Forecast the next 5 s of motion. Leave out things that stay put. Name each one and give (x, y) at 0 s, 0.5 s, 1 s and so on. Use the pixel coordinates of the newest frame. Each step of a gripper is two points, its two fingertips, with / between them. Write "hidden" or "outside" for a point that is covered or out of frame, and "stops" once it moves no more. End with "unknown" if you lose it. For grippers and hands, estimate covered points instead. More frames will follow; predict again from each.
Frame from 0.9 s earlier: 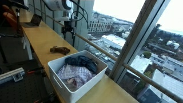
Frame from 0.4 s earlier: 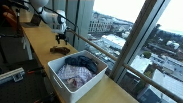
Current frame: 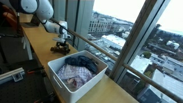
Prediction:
brown plush moose: (60, 50) (62, 50) (65, 49) (70, 43) (73, 43) (70, 55) (69, 70) (68, 81) stops
gripper: (66, 52)/(60, 50) (65, 54)/(61, 52) (66, 53)/(65, 53) (72, 46)/(72, 46) (76, 45)/(76, 45) (70, 61)/(70, 61) (69, 79)/(68, 77) (69, 75)/(67, 70) (67, 61)/(64, 57) stops

